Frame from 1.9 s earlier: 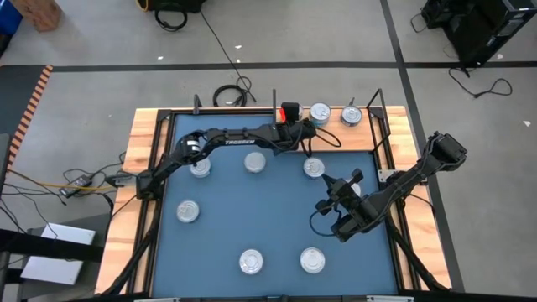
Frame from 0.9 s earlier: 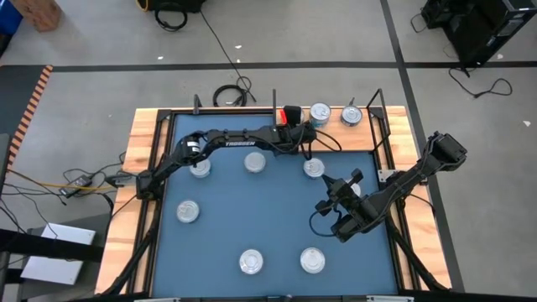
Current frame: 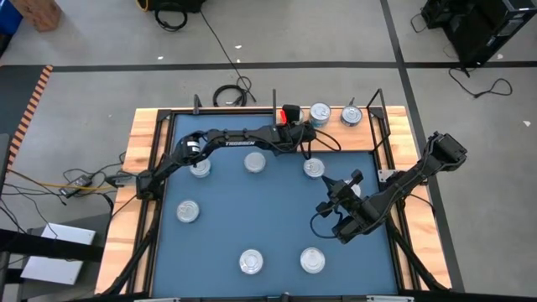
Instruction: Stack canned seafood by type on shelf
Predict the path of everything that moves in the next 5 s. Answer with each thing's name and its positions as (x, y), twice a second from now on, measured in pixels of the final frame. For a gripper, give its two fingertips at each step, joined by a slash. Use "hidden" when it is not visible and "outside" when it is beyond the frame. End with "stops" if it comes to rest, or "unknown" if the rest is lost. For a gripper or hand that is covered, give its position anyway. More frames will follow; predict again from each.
robot's left gripper: (293, 113)/(293, 125) (292, 114)/(291, 125) (293, 113)/(292, 125) (291, 111)/(291, 123) (293, 111)/(292, 123) (305, 139)/(302, 150) (316, 144)/(316, 144) (314, 142)/(314, 142) (303, 138)/(303, 138) (310, 134)/(310, 134) (299, 135)/(299, 135)
robot's right gripper: (323, 177)/(323, 177) (323, 178)/(323, 178) (323, 178)/(323, 178) (323, 178)/(323, 178) (323, 178)/(323, 178) (323, 183)/(323, 183) (327, 187)/(327, 187) stops

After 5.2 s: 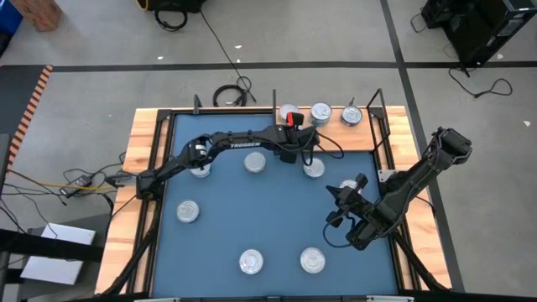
robot's left gripper: (294, 133)/(294, 133) (294, 130)/(294, 130) (294, 134)/(294, 134) (312, 130)/(312, 130) (322, 130)/(322, 130) (317, 130)/(317, 130) (284, 142)/(284, 142) (267, 165)/(267, 165) (261, 173)/(261, 173) stops
robot's right gripper: (327, 187)/(327, 187) (327, 187)/(327, 187) (327, 187)/(327, 187) (328, 179)/(328, 179) (323, 176)/(323, 176) (323, 164)/(323, 164) (309, 140)/(309, 140) (290, 119)/(290, 119) (290, 116)/(290, 116) (292, 118)/(292, 118) (294, 120)/(294, 120)

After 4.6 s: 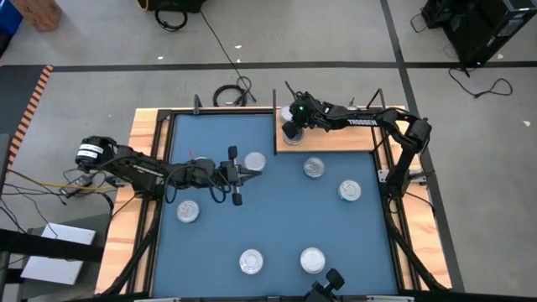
robot's left gripper: (261, 173)/(261, 173) (261, 173)/(261, 173) (261, 173)/(261, 173) (261, 173)/(261, 174) (261, 174)/(261, 174) (261, 175)/(261, 175) (260, 175)/(260, 176) (252, 189)/(252, 189) (219, 212)/(219, 212) (195, 215)/(195, 218) (193, 216)/(194, 221)
robot's right gripper: (293, 119)/(293, 119) (294, 120)/(294, 120) (296, 119)/(296, 119) (291, 120)/(291, 120) (282, 126)/(282, 126) (291, 130)/(291, 130) (300, 158)/(300, 158) (299, 182)/(299, 182) stops

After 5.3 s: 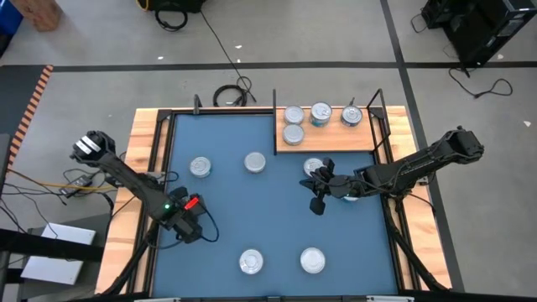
blue-labelled seafood can: hidden hidden hidden (235, 217) (237, 217) (244, 214) (258, 206) (261, 200) stops
robot's left gripper: (195, 213)/(196, 218) (205, 218)/(205, 218) (224, 212)/(224, 212) (236, 207)/(236, 207) (219, 230)/(219, 230) (232, 221)/(232, 221) (250, 217)/(250, 217) (258, 209)/(258, 209) (248, 198)/(248, 198) (242, 186)/(242, 186) (241, 185)/(241, 185)
robot's right gripper: (300, 183)/(300, 183) (300, 183)/(300, 183) (300, 183)/(300, 183) (295, 192)/(296, 188) (280, 201)/(281, 197) (279, 203)/(280, 202) (279, 205)/(279, 201) (276, 206)/(277, 197) (271, 201)/(272, 193) (267, 206)/(266, 198) (269, 214)/(267, 206)

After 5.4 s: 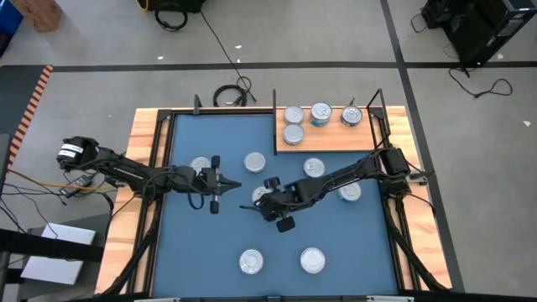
blue-labelled seafood can: (263, 197) (264, 197) (264, 197) (262, 202) (258, 208) (261, 210) (263, 207) stops
robot's right gripper: (269, 208)/(267, 204) (268, 208)/(267, 205) (266, 207)/(266, 207) (262, 208)/(262, 208) (259, 210)/(259, 210) (263, 209)/(263, 209) (263, 201)/(263, 200) (260, 196)/(262, 190) (261, 208)/(263, 192) stops

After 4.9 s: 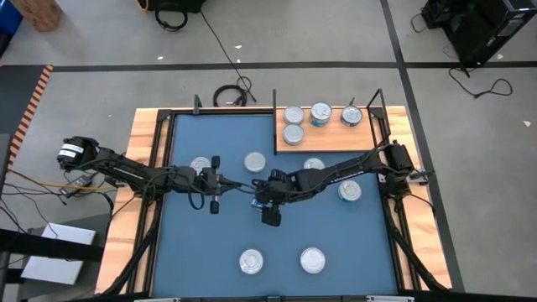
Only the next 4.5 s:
robot's right gripper: (261, 209)/(264, 192) (262, 210)/(264, 195) (263, 207)/(264, 200) (270, 195)/(271, 187) (317, 145)/(321, 137) (340, 123)/(343, 117) (346, 121)/(348, 115) (349, 120)/(351, 114) stops

